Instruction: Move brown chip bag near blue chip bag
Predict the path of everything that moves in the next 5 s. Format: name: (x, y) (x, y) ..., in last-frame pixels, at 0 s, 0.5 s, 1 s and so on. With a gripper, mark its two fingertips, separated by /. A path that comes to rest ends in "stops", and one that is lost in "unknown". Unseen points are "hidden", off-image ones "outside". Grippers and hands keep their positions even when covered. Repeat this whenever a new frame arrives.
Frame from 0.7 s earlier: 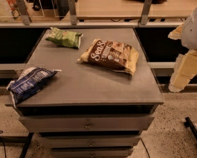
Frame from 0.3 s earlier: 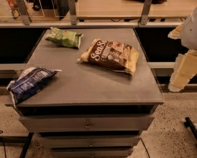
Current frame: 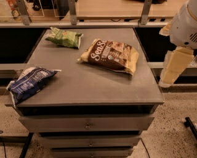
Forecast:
robot gripper with yellow fingers: (165, 85)/(161, 33) (146, 78)/(143, 29) (132, 74)/(130, 28) (122, 71)/(121, 29) (111, 69)/(111, 30) (107, 67)/(108, 32) (103, 66)/(105, 36) (103, 68)/(105, 41) (104, 67)/(105, 47) (105, 66)/(106, 53) (104, 63)/(104, 51)

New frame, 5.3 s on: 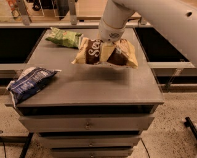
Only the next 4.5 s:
brown chip bag: (106, 53) (104, 53) (98, 58) (89, 61) (79, 63) (72, 62) (67, 61) (66, 60) (64, 58) (70, 77)
blue chip bag: (30, 84) (30, 84) (30, 84) (30, 84) (30, 84) (30, 84) (30, 84) (30, 84) (30, 84) (26, 83)
robot gripper with yellow fingers: (103, 61)/(103, 48) (103, 62)/(101, 48) (97, 68)/(94, 51) (89, 71)/(85, 54) (79, 74)/(75, 56) (72, 73)/(69, 55) (67, 72)/(64, 54) (65, 70)/(64, 53) (64, 67)/(63, 51) (69, 78)/(62, 36)

